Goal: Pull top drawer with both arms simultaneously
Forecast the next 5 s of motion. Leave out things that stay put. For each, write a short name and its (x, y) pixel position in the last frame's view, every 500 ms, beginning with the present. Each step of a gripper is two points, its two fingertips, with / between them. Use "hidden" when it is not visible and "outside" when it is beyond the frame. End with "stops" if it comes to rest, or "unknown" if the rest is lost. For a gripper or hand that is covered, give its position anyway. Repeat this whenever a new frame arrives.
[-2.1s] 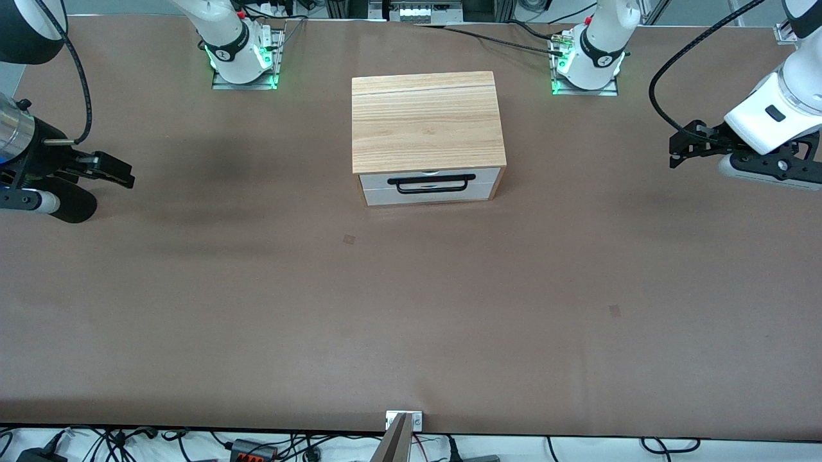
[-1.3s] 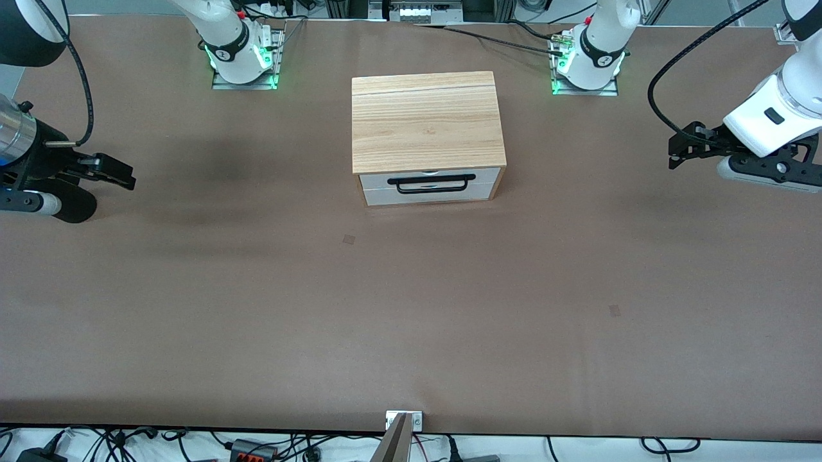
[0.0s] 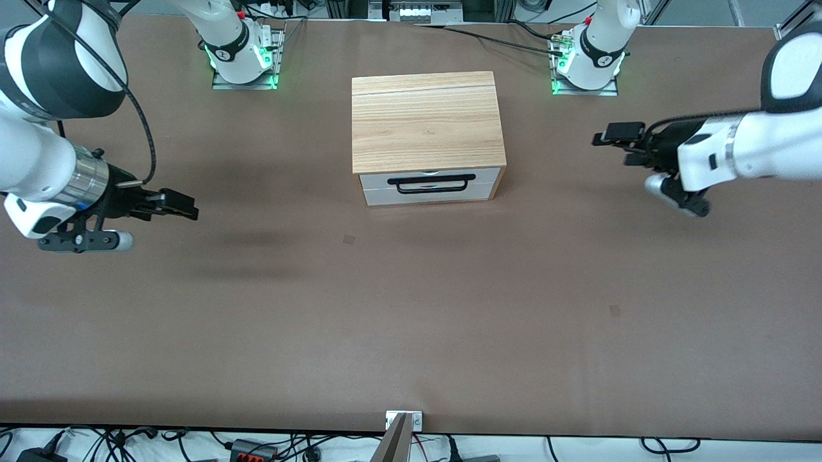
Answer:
white-fronted drawer with black handle: (430, 178) (430, 178) (430, 178) (430, 178) (430, 178) (430, 178) (430, 178) (429, 181) (428, 187) (426, 192) (427, 205)
robot's left gripper: (594, 140)/(623, 159) (545, 172)/(560, 191) (519, 194)/(522, 211) (481, 193)/(478, 207) (469, 187)/(465, 199) (459, 185)/(458, 191) (455, 184)/(454, 186) (455, 184)/(454, 186) (455, 187)/(454, 190) (452, 203)/(451, 206) (454, 220)/(454, 222)
robot's right gripper: (151, 216)/(193, 215) (243, 245)/(269, 246) (312, 257)/(324, 246) (377, 232)/(380, 218) (401, 210)/(403, 197) (405, 195)/(406, 185) (405, 188)/(405, 183) (401, 188)/(401, 184) (401, 191)/(401, 188) (397, 205)/(397, 202) (399, 223)/(399, 220)

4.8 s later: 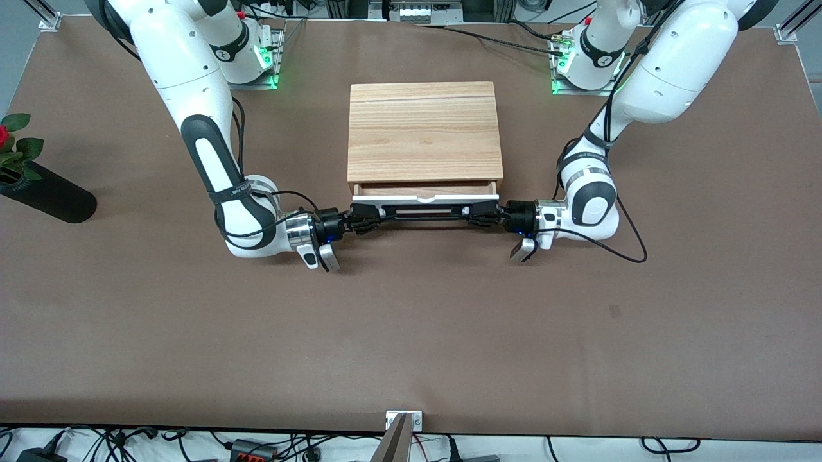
white-fronted drawer with black handle: (425, 199) (428, 209) (429, 212) stops
robot's left gripper: (451, 212)/(450, 215) (455, 222)/(454, 224) (457, 226)/(456, 228) (460, 228)/(459, 233) (468, 226)/(465, 237) (471, 228)/(468, 239) (492, 242)/(495, 254) (525, 240)/(546, 255) (587, 215)/(625, 231) (657, 179)/(707, 193) (696, 183)/(748, 189)
robot's right gripper: (396, 214)/(396, 211) (399, 225)/(400, 223) (401, 231)/(401, 228) (398, 235)/(398, 232) (398, 236)/(398, 233) (387, 257)/(383, 246) (376, 267)/(373, 256) (345, 269)/(354, 267) (273, 277)/(297, 285) (172, 272)/(204, 286) (131, 260)/(169, 276)

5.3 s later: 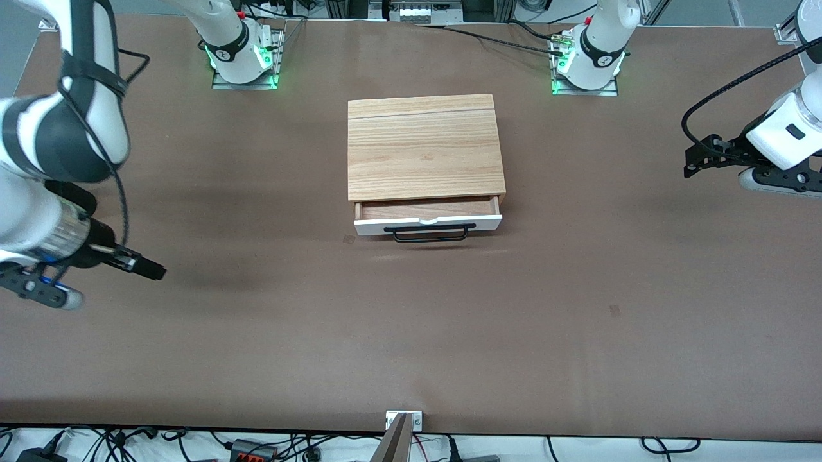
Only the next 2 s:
robot's right gripper: (122, 258)/(160, 274) (80, 241)/(124, 247) (71, 203)/(118, 208) (82, 192)/(130, 195) (74, 184)/(123, 185)

